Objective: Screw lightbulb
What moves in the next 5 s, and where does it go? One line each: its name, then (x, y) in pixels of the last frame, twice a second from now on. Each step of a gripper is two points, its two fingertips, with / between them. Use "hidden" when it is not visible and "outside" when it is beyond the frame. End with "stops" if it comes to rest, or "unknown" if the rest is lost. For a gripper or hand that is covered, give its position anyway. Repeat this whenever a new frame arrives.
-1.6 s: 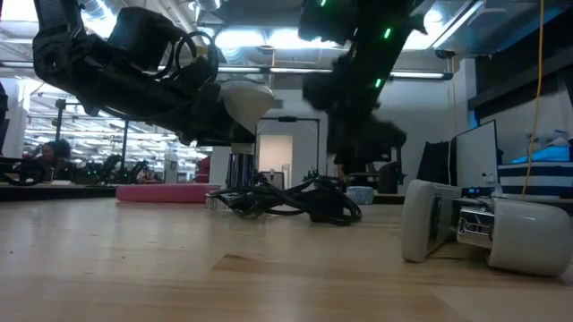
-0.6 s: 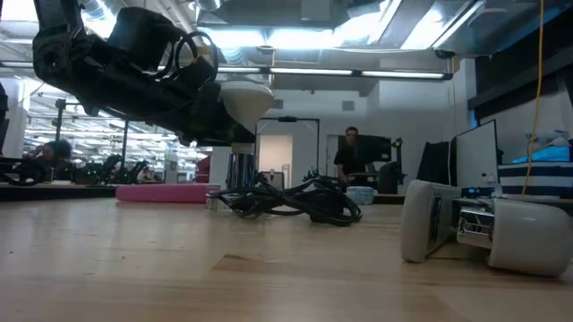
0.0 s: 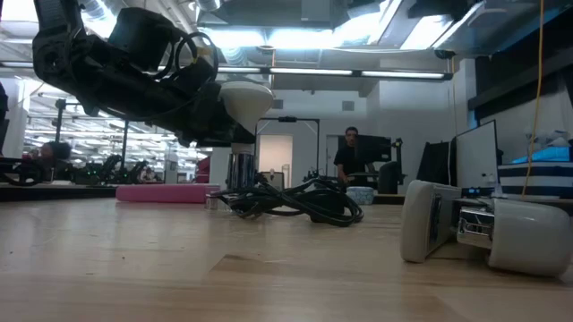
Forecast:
bundled black power cord: (293, 201) (293, 201) (293, 201) (293, 201) (293, 201) (294, 202) (301, 203) (313, 202) (319, 200) stops
robot's left gripper: (247, 143)/(254, 139) (247, 144)/(253, 141) (246, 146)/(252, 143) (246, 146)/(252, 143) (246, 146)/(252, 143) (245, 147)/(252, 144) (245, 147)/(252, 144) (246, 149)/(252, 146) (247, 150)/(252, 147) (245, 154)/(250, 152) (241, 152)/(249, 149)
robot's right gripper: (408, 13)/(408, 14) (336, 66)/(337, 74) (284, 108)/(294, 121) (254, 117)/(266, 124) (260, 163)/(275, 171) (244, 189)/(261, 194) (263, 205)/(279, 205) (287, 206)/(288, 206) (299, 210)/(301, 209) (301, 214)/(302, 213) (302, 215)/(303, 214)

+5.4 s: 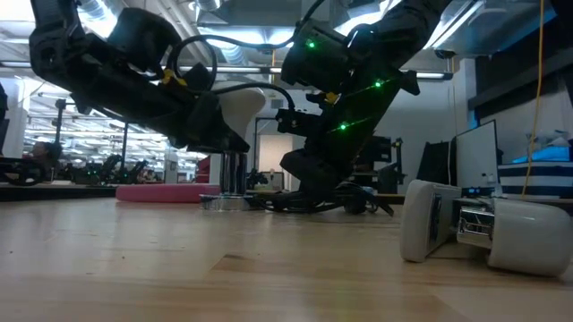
bundled black power cord: (321, 199) (321, 199) (321, 199) (321, 199) (321, 199) (316, 198) (315, 197) (315, 197) (316, 197) (313, 196) (309, 195)
robot's left gripper: (237, 150)/(248, 147) (240, 143)/(251, 138) (239, 132)/(250, 126) (240, 134)/(247, 130) (239, 136)/(247, 133) stops
robot's right gripper: (303, 216)/(304, 215) (303, 217)/(304, 216) (303, 217)/(304, 215) (302, 213)/(303, 212) (298, 213)/(301, 210) (284, 205)/(291, 198) (260, 160)/(264, 157) (250, 176)/(254, 174) (289, 209)/(293, 202) (288, 196)/(292, 188) (304, 174)/(306, 165)

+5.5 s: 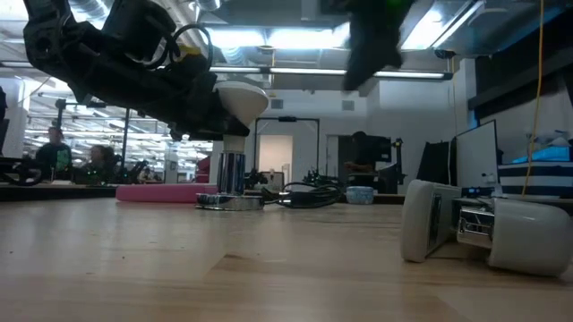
white lightbulb: (237, 110) (237, 110) (237, 110) (236, 102) stops
robot's left gripper: (240, 139)/(247, 134) (240, 139)/(247, 134) (240, 139)/(247, 133) (239, 135)/(246, 126) (236, 139)/(242, 130) (236, 139)/(242, 130) (236, 138)/(242, 130) (233, 138)/(237, 132) (227, 150)/(230, 145) (227, 149)/(231, 144) (229, 150)/(235, 143)
robot's right gripper: (347, 91)/(347, 84) (444, 28)/(435, 24) (408, 35)/(403, 34) (364, 83)/(361, 86) (328, 120)/(331, 119) (264, 131)/(269, 130) (228, 187)/(234, 181) (245, 207)/(250, 200) (251, 206)/(258, 199) stops

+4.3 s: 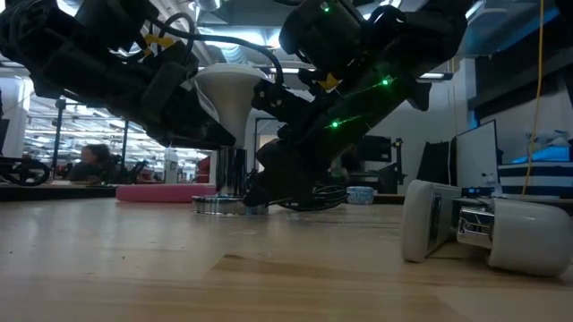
bundled black power cord: (310, 195) (310, 195) (312, 195) (321, 196) (321, 196) (321, 196) (315, 195) (308, 195) (302, 194) stops
robot's left gripper: (227, 149)/(231, 144) (228, 151)/(235, 143) (225, 150)/(234, 146) (228, 149)/(236, 144) (237, 131)/(245, 124) (238, 130)/(245, 124) (239, 130)/(243, 126) stops
robot's right gripper: (251, 206)/(257, 199) (249, 208)/(256, 201) (249, 208)/(256, 201) (249, 208)/(255, 201) (249, 208)/(255, 201) (249, 207)/(256, 200) (250, 208)/(256, 201) (262, 206)/(270, 201) (273, 193)/(282, 189) (255, 148)/(263, 146) (243, 177)/(252, 173)

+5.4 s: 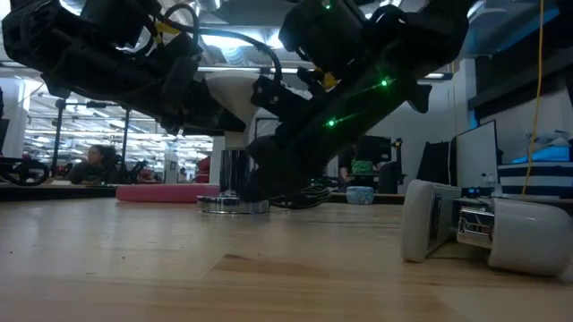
white lightbulb: (238, 102) (239, 102) (240, 101) (239, 101) (245, 91) (253, 88) stops
chrome lamp socket base: (235, 187) (232, 187) (229, 186) (232, 187) (240, 180) (247, 180) (252, 186) stops
bundled black power cord: (298, 194) (275, 193) (253, 193) (245, 192) (246, 192) (240, 192) (229, 192) (182, 193) (113, 196) (86, 196) (88, 194)
robot's left gripper: (238, 133)/(242, 129) (238, 133)/(242, 129) (238, 133)/(242, 129) (238, 134)/(242, 129) (243, 128)/(248, 120) (250, 128)/(254, 118) (254, 135)/(259, 126) stops
robot's right gripper: (244, 198)/(252, 192) (254, 201)/(262, 196) (265, 197)/(274, 191) (260, 164)/(267, 159) (250, 152)/(257, 148) (250, 159)/(256, 154) (254, 197)/(259, 189) (284, 207)/(288, 197) (289, 194)/(294, 185) (287, 171)/(292, 162) (278, 161)/(283, 153)

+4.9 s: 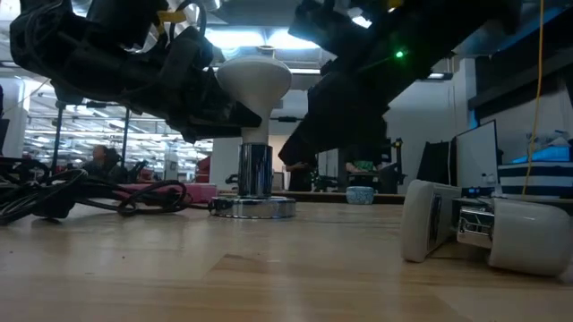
bundled black power cord: (88, 194) (88, 194) (100, 197) (175, 208) (282, 217) (286, 213) (286, 214) (295, 212) (300, 210) (310, 208) (340, 209)
white and chrome light fixture: (485, 229) (485, 229) (485, 229) (496, 229) (512, 229) stops
robot's right gripper: (283, 157)/(287, 150) (268, 203)/(273, 193) (278, 204)/(286, 194) (283, 192)/(291, 183) (286, 155)/(293, 146) (264, 145)/(272, 138) (252, 197)/(260, 189) (277, 210)/(285, 201) (279, 202)/(287, 193) (284, 187)/(290, 177) (268, 120)/(275, 113)

